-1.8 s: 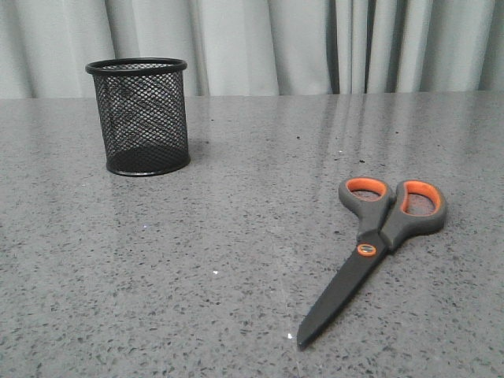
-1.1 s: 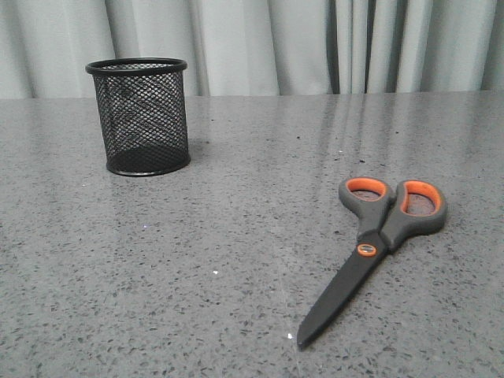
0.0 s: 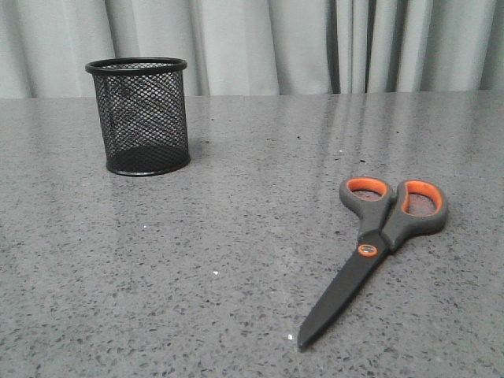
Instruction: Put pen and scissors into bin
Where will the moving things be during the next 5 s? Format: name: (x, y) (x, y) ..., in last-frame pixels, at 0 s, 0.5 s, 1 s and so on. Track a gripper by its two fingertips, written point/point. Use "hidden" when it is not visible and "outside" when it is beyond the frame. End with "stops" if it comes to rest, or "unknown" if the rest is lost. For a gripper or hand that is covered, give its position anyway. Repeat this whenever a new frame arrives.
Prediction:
pink pen: hidden hidden hidden hidden hidden hidden (137, 14) (144, 61) (146, 99) (144, 102) (144, 102)
robot's left gripper: outside outside outside outside outside outside outside (164, 30)/(172, 27) outside outside outside
robot's right gripper: outside outside outside outside outside outside outside outside outside outside (349, 84)/(418, 97)

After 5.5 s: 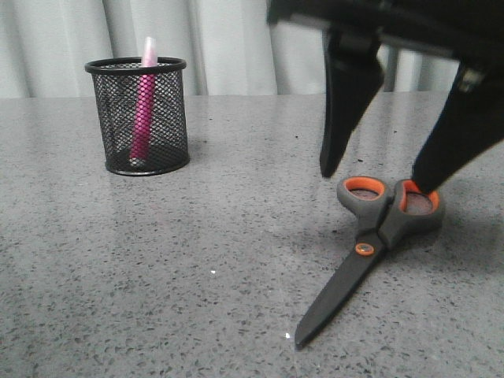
pink pen: (144, 102) (144, 102) (144, 102) (144, 102) (144, 102) (144, 102) (148, 101) (159, 100) (166, 97) stops
grey and orange scissors: (375, 243) (375, 243) (368, 222) (361, 201) hidden (140, 6) (132, 52) (136, 63) (140, 63) stops
black mesh bin: (142, 116) (142, 116) (142, 116) (142, 116) (142, 116) (142, 116) (143, 115) (151, 114) (158, 114) stops
robot's right gripper: (330, 174)/(409, 187) (336, 229)/(413, 245) (361, 223)/(418, 236) (359, 213)/(390, 218) outside outside (109, 49)/(130, 50) (111, 52)/(138, 53) outside outside outside

